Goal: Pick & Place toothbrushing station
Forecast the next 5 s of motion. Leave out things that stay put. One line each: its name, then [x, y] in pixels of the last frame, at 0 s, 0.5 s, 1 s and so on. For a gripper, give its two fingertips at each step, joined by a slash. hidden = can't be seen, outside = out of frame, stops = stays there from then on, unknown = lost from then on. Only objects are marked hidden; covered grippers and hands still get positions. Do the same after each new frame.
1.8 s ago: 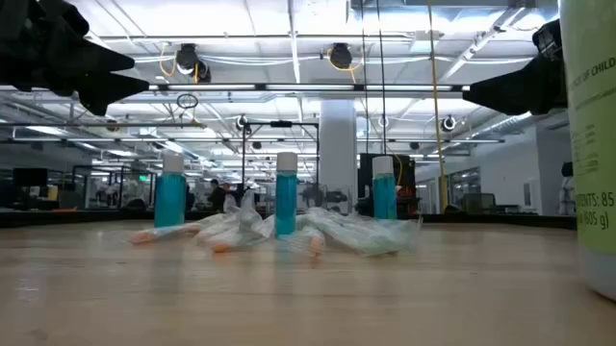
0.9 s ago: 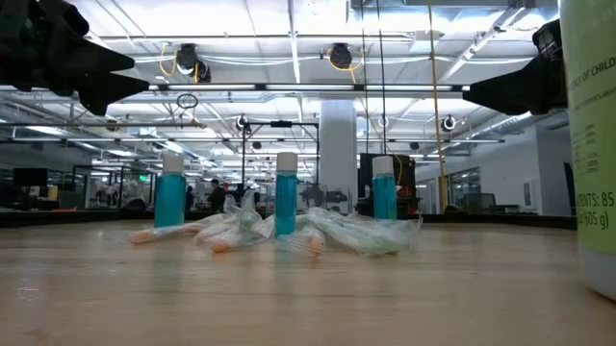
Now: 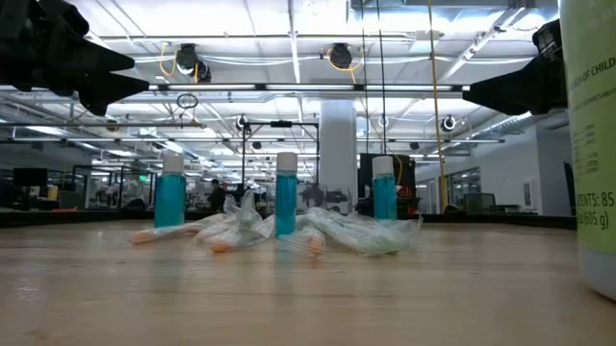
robot's right gripper: [472, 110]/[465, 114] [472, 110]/[465, 114] [472, 110]/[465, 114] [472, 110]/[465, 114] [472, 110]/[465, 114] [472, 110]/[465, 114] [472, 110]/[464, 114] [472, 99]/[466, 122] [466, 100]/[465, 119] [466, 92]/[464, 115] [454, 142]/[454, 155]

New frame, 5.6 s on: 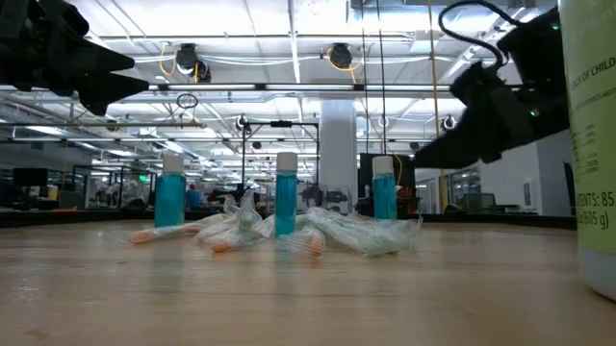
small blue mouthwash bottle: [384, 192] [384, 192] [384, 192] [385, 192] [372, 165] [331, 125] [309, 125] [308, 148] [306, 164] [303, 180] [303, 186]
robot's left gripper: [149, 85]/[134, 64] [149, 85]/[134, 64] [149, 85]/[134, 64] [149, 85]/[134, 64] [149, 85]/[134, 64] [150, 74]/[135, 55] [151, 60]/[137, 42] [153, 61]/[142, 45] [153, 72]/[142, 54] [153, 72]/[142, 55] [152, 78]/[142, 59]
robot's right gripper: [413, 154]/[406, 163] [389, 180]/[381, 187] [380, 166]/[374, 172] [378, 166]/[375, 170] [369, 143]/[367, 147] [327, 90]/[328, 95] [309, 88]/[312, 90] [296, 127]/[300, 128] [303, 150]/[308, 151] [298, 169]/[303, 169] [300, 169]/[306, 170]

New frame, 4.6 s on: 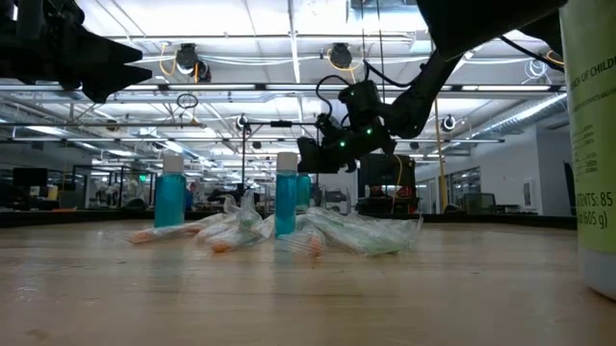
small blue mouthwash bottle: [302, 185] [304, 186] [309, 196] stops
small blue mouthwash bottle: [170, 194] [170, 194] [170, 194] [170, 194] [170, 194] [170, 194] [170, 194] [170, 194] [169, 194] [162, 193] [148, 202]
robot's left gripper: [153, 74]/[143, 57] [152, 78]/[142, 59] [152, 78]/[142, 59] [152, 80]/[142, 59] [167, 129]/[160, 112] [187, 151]/[182, 140] [195, 164]/[193, 158] [186, 175]/[183, 171] [186, 171]/[182, 166] [189, 169]/[187, 166] [210, 136]/[210, 133]
robot's right gripper: [298, 166]/[303, 167] [300, 169]/[306, 170] [299, 168]/[308, 170] [291, 115]/[299, 117] [310, 69]/[314, 74] [316, 72]/[320, 76] [316, 72]/[320, 76] [318, 68]/[322, 72] stops

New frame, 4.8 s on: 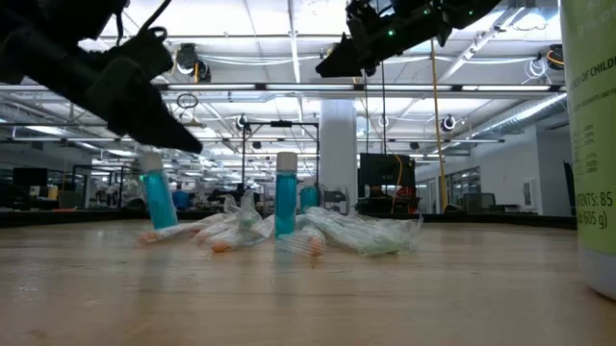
small blue mouthwash bottle: [158, 193] [137, 212] [125, 224] [125, 224] [125, 224] [180, 168] [229, 119] [252, 109] [267, 128] [276, 117] [286, 106]
robot's left gripper: [206, 145]/[206, 141] [158, 172]/[154, 168] [99, 189]/[87, 189] [112, 216]/[93, 222] [110, 228]/[96, 233] [140, 210]/[135, 214] [224, 114]/[222, 121] [233, 117]/[232, 122] [252, 126]/[249, 131] [264, 113]/[262, 118] [269, 113]/[267, 117]
robot's right gripper: [319, 69]/[323, 73] [322, 67]/[326, 71] [322, 67]/[326, 71] [323, 73]/[326, 76] [323, 74]/[326, 77] [325, 77]/[328, 82] [324, 83]/[325, 91] [308, 89]/[311, 91] [306, 110]/[307, 110] [298, 106]/[301, 106] [298, 107]/[300, 105]

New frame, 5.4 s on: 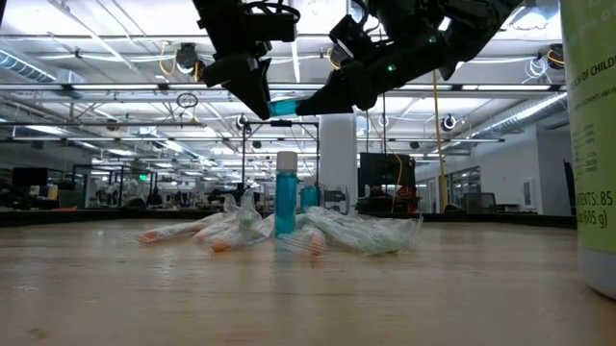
small blue mouthwash bottle: [286, 106] [286, 106] [285, 105] [290, 120] [306, 219] [305, 219] [303, 219] [302, 219] [303, 197] [314, 142] [324, 108]
robot's left gripper: [269, 113]/[267, 117] [269, 113]/[267, 117] [268, 112]/[267, 117] [269, 107]/[268, 117] [264, 97]/[266, 109] [264, 83]/[271, 87] [264, 84]/[271, 89] [264, 85]/[272, 89] [265, 86]/[272, 89] [271, 85]/[275, 88] [295, 86]/[294, 95]
robot's right gripper: [300, 110]/[301, 109] [300, 109]/[301, 108] [299, 107]/[300, 106] [298, 105]/[300, 104] [304, 117]/[305, 117] [315, 184]/[315, 183] [321, 216]/[328, 214] [325, 224]/[328, 223] [327, 215]/[328, 213] [347, 137]/[346, 137] [351, 114]/[350, 116]

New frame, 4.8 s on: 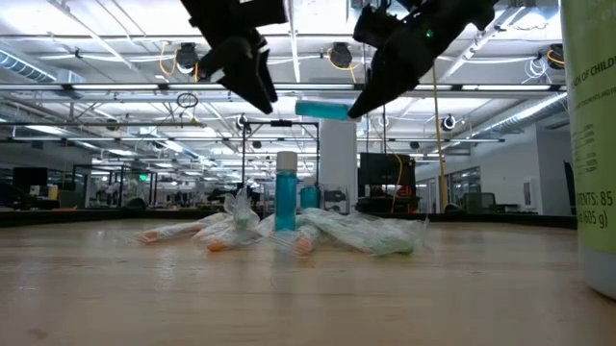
small blue mouthwash bottle: [328, 111] [320, 105] [317, 102] [314, 98] [313, 96] [315, 99] [328, 101] [340, 82] [334, 81] stops
robot's left gripper: [278, 99]/[274, 110] [312, 84]/[316, 76] [311, 98]/[312, 118] [312, 89]/[313, 114] [314, 93]/[315, 104] [313, 95]/[315, 103] [331, 114]/[335, 115] [343, 87]/[345, 81] [339, 87]/[340, 79] [342, 83]/[342, 75] [342, 82]/[342, 74]
robot's right gripper: [353, 113]/[352, 115] [346, 110]/[345, 112] [343, 108]/[343, 110] [338, 104]/[338, 106] [337, 102]/[338, 104] [338, 102]/[338, 104] [383, 89]/[384, 88] [366, 104]/[369, 105] [353, 53]/[352, 63] stops

